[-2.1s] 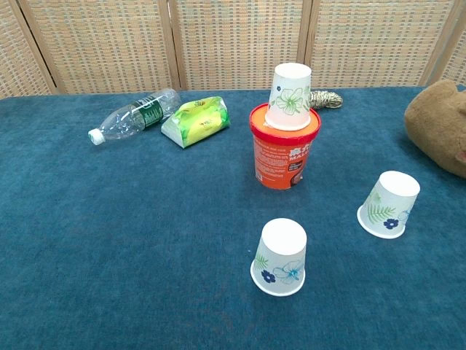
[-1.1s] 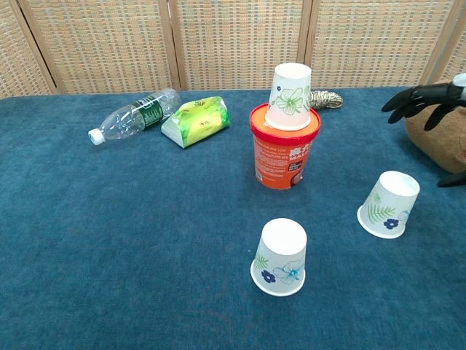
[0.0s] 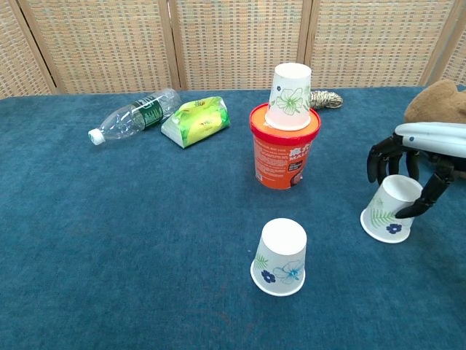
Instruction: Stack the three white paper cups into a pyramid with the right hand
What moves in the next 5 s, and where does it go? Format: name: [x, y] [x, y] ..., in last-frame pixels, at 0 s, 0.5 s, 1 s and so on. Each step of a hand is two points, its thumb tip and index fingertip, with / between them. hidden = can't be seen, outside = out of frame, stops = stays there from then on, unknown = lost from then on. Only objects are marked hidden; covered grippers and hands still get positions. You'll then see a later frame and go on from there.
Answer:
white paper cup with fern print: [392, 209] [407, 224] [402, 249] [367, 253] [340, 253] [335, 252] stops
five-fingered robot hand: [396, 216]/[372, 182] [421, 234]/[385, 193] [418, 265]/[376, 220] [380, 269]/[343, 225] [348, 268]/[315, 226] [342, 268]/[300, 218] [350, 244]/[281, 155] [361, 124]/[301, 31] [320, 68]/[280, 4] [292, 87]/[260, 26] [290, 98]/[267, 58]

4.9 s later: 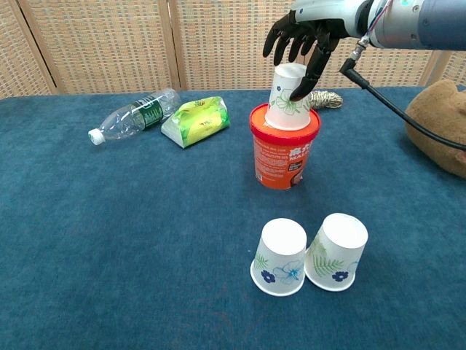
white paper cup with green flower: [289, 97] [288, 98] [288, 88] [334, 116] [358, 160] [349, 189] [332, 203] [330, 209] [328, 211] stops
five-fingered robot hand: [291, 98]/[264, 56] [287, 94]/[276, 67] [288, 82]/[275, 57] [340, 114]/[317, 81] [367, 162]/[338, 123] [359, 194]/[328, 154] [340, 210]/[310, 170] [338, 216]/[307, 176] [341, 220]/[306, 180] [346, 222]/[302, 174] [378, 195]/[328, 137]

